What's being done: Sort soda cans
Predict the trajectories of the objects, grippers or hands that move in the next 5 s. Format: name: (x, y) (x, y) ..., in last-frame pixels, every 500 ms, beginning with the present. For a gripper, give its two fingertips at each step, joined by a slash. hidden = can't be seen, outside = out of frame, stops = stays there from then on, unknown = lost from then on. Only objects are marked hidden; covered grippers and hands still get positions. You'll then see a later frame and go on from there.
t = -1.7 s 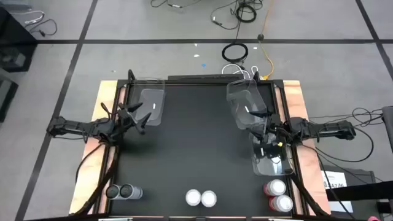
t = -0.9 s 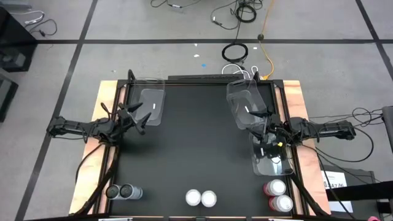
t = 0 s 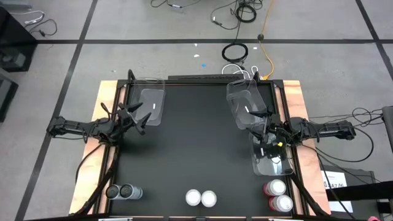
robot's right gripper: (246, 128)/(249, 113) (246, 128)/(249, 113) (246, 128)/(249, 113) (246, 128)/(249, 113) (246, 128)/(249, 113) (246, 128)/(249, 113) (246, 128)/(249, 113) (246, 128)/(249, 113) (247, 128)/(249, 113) (247, 127)/(249, 113) (250, 121)/(253, 108)

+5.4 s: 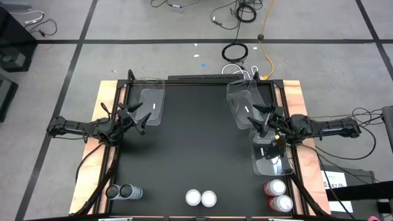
clear plastic container: (247, 104) (247, 104) (247, 104) (247, 104) (248, 104) (244, 101) (238, 98) (230, 103) (220, 114) (213, 126) (210, 132)
robot's right gripper: (247, 118)/(252, 106) (236, 115)/(244, 102) (227, 111)/(237, 101) (226, 109)/(238, 103) (226, 112)/(238, 107) (232, 108)/(234, 108) (226, 101)/(226, 101) (215, 105)/(215, 105) (203, 121)/(203, 121) (196, 128)/(196, 128) (195, 135)/(196, 135)

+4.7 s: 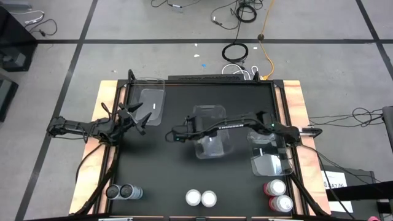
clear plastic container: (270, 149) (270, 149) (270, 149) (270, 149) (270, 149) (270, 149) (270, 149) (270, 149) (268, 147) (256, 135) (244, 131)
robot's right gripper: (195, 133)/(195, 133) (193, 135)/(194, 135) (190, 133)/(194, 132) (197, 128)/(201, 127) (205, 138)/(210, 135) (225, 140)/(230, 139) (245, 143)/(249, 142) (249, 150)/(254, 149) (251, 152)/(251, 151) (238, 138)/(238, 138) (226, 134)/(226, 134)

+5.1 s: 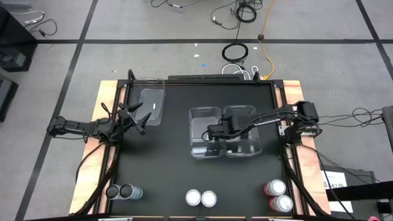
robot's left gripper: (144, 104)/(152, 114) (144, 104)/(152, 114) (144, 104)/(152, 114) (144, 104)/(152, 114) (144, 104)/(152, 114) (144, 104)/(152, 114) (145, 105)/(152, 115) (141, 99)/(149, 108) (144, 97)/(152, 104) (133, 96)/(143, 99) (133, 96)/(143, 97)
robot's right gripper: (223, 135)/(223, 135) (219, 135)/(219, 135) (220, 133)/(220, 133) (220, 133)/(220, 133) (219, 132)/(220, 132) (217, 132)/(222, 132) (219, 141)/(224, 139) (222, 156)/(227, 154) (223, 161)/(228, 157) (225, 166)/(230, 162) (225, 166)/(230, 162)

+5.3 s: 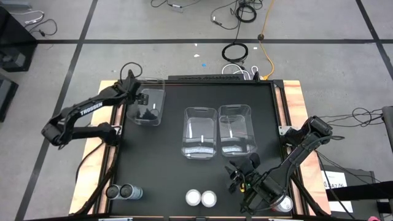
clear plastic container: (147, 101) (147, 101) (150, 106) (156, 122) (160, 136) stops
robot's left gripper: (131, 97)/(141, 98) (134, 98)/(136, 98) (139, 105)/(139, 105) (142, 122)/(142, 122) (147, 136)/(147, 136) (146, 137)/(147, 137) (146, 136)/(147, 136) (146, 136)/(147, 136) (146, 137)/(148, 137) (146, 135)/(150, 135) (155, 140)/(157, 143)
robot's right gripper: (226, 167)/(230, 162) (226, 166)/(230, 162) (226, 166)/(230, 162) (227, 165)/(231, 161) (231, 172)/(235, 167) (234, 177)/(237, 172) (234, 177)/(237, 172) (235, 175)/(238, 170) (235, 176)/(239, 171) stops

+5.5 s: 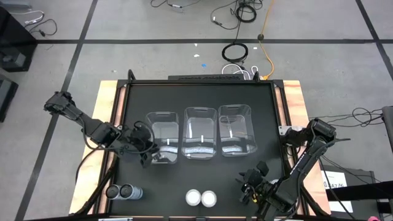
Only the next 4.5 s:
robot's left gripper: (158, 146)/(160, 150) (158, 146)/(160, 150) (158, 146)/(160, 149) (158, 144)/(160, 148) (156, 142)/(161, 153) (156, 141)/(161, 155) (156, 147)/(160, 160) (142, 158)/(148, 172) (141, 173)/(142, 191) (133, 182)/(134, 200)
robot's right gripper: (236, 179)/(240, 174) (236, 180)/(240, 174) (236, 180)/(240, 174) (236, 181)/(239, 175) (235, 181)/(238, 176) (235, 182)/(238, 177) (235, 182)/(238, 177) (235, 182)/(238, 177) (232, 188)/(235, 182) (230, 190)/(233, 185)

